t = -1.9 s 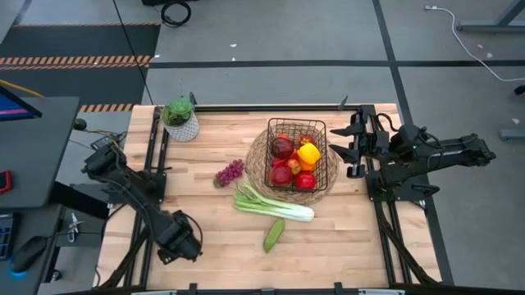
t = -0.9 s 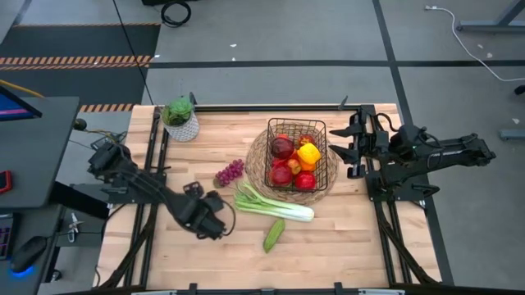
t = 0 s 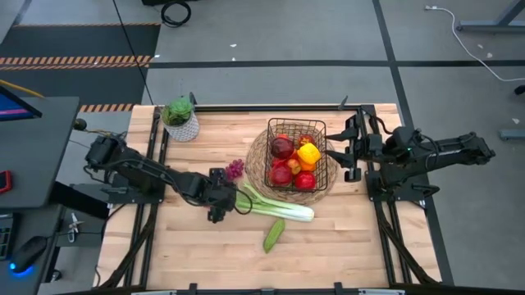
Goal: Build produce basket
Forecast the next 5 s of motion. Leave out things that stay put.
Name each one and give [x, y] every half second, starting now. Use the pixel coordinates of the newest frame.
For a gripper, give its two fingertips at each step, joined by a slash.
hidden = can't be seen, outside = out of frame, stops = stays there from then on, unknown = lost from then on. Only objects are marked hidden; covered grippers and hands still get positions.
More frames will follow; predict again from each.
red apple: hidden [194, 194] [202, 197] [212, 195] [217, 199] [214, 202] [214, 202] [233, 190] [252, 179] [267, 169] [278, 159]
robot's left gripper: [227, 185]/[226, 206] [207, 190]/[209, 212] [185, 197]/[191, 218] [219, 179]/[223, 200] [220, 189]/[223, 208] [219, 190]/[222, 209] [217, 191]/[222, 210] [220, 193]/[222, 211] [256, 169]/[255, 192] [283, 162]/[279, 187] [292, 166]/[281, 170]
robot's right gripper: [324, 150]/[324, 138] [322, 151]/[323, 138] [321, 147]/[322, 134] [321, 147]/[322, 134] [319, 149]/[320, 136] [319, 149]/[320, 136] [319, 149]/[320, 136] [319, 149]/[320, 136] [315, 154]/[315, 142] [307, 170]/[306, 160] [310, 170]/[310, 160]

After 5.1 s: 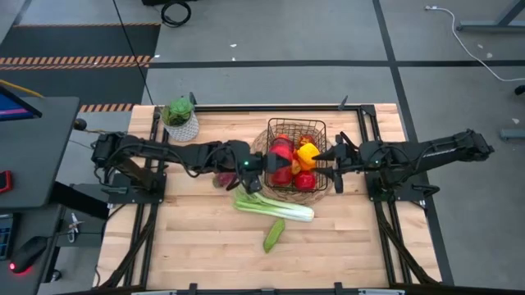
red apple: [281, 157] [283, 162] [284, 159] [281, 161] [281, 169] [281, 175] [282, 176] [282, 159] [283, 142] [288, 131] [294, 129]
robot's left gripper: [292, 164]/[281, 165] [291, 175]/[284, 158] [294, 171]/[285, 167] [290, 148]/[288, 172] [286, 158]/[293, 173] [285, 178]/[293, 177] [286, 167]/[294, 164] [280, 127]/[290, 127] [276, 112]/[288, 123] [292, 120]/[303, 133] [295, 117]/[306, 130]
robot's right gripper: [311, 168]/[312, 159] [312, 166]/[313, 156] [312, 166]/[313, 156] [311, 164]/[312, 154] [324, 154]/[325, 143] [338, 146]/[339, 135] [338, 146]/[339, 135] [336, 148]/[337, 137] [344, 153]/[344, 143] [347, 158]/[346, 148] [339, 160]/[337, 151]

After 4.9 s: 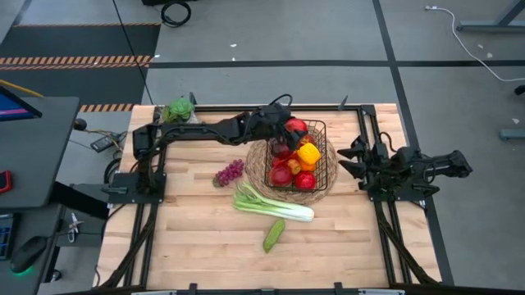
red apple: [295, 129] [291, 129] [299, 130] [299, 131] [303, 136] [305, 139] stops
robot's left gripper: [296, 119]/[307, 132] [291, 118]/[303, 131] [298, 120]/[309, 134] [298, 120]/[308, 137] [302, 124]/[310, 143] [310, 129]/[315, 149] [308, 124]/[314, 146] [281, 135]/[290, 156] [258, 155]/[264, 178] [254, 193]/[252, 217] [267, 215]/[265, 239]

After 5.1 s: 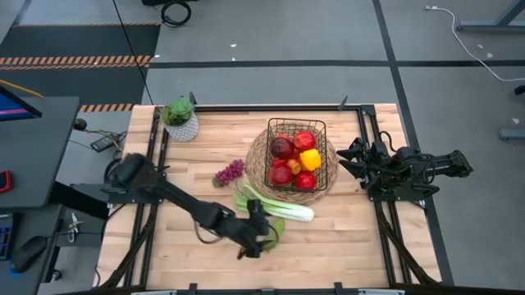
green cucumber: [274, 235] [274, 235] [274, 235] [274, 235] [274, 235] [274, 235] [273, 232] [272, 228] [271, 224] [270, 221] [265, 215]
robot's left gripper: [272, 217]/[272, 241] [280, 221]/[287, 244] [276, 221]/[283, 242] [270, 218]/[276, 239] [268, 219]/[272, 239] [269, 221]/[270, 233] [269, 222]/[270, 231] [265, 215]/[268, 230] [262, 219]/[264, 230] [265, 217]/[266, 227] [264, 203]/[259, 208]

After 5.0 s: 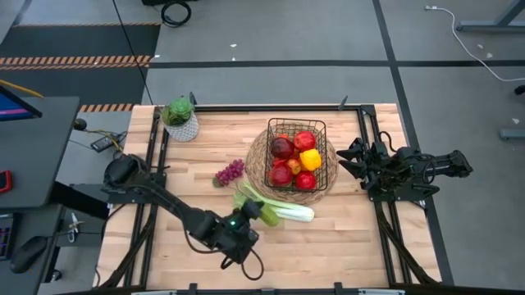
green cucumber: [265, 215] [270, 213] [269, 222] [263, 210] [258, 207] [261, 204] [264, 200] [267, 205] [265, 219] [261, 224] [281, 173]
robot's left gripper: [264, 203]/[259, 208] [268, 204]/[262, 206] [267, 210]/[264, 220] [264, 204]/[264, 215] [261, 210]/[258, 218] [260, 220]/[255, 227] [264, 203]/[264, 208] [260, 204]/[263, 214] [262, 209]/[260, 219] [263, 212]/[257, 216] [279, 167]/[280, 177]

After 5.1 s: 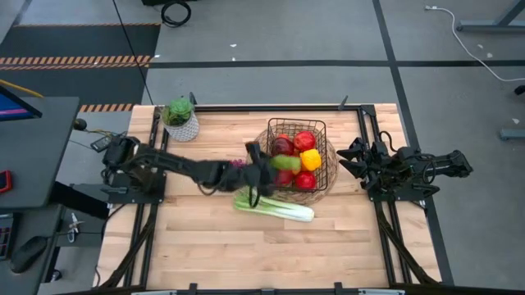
green cucumber: [285, 163] [283, 134] [291, 127] [289, 127] [287, 128] stops
robot's left gripper: [278, 156]/[281, 167] [278, 132]/[283, 141] [283, 124]/[286, 134] [282, 123]/[283, 133] [280, 121]/[283, 132] [284, 126]/[287, 138] [282, 124]/[285, 143] [262, 142]/[266, 161] [246, 167]/[249, 186] [228, 164]/[235, 181] [227, 164]/[232, 181]

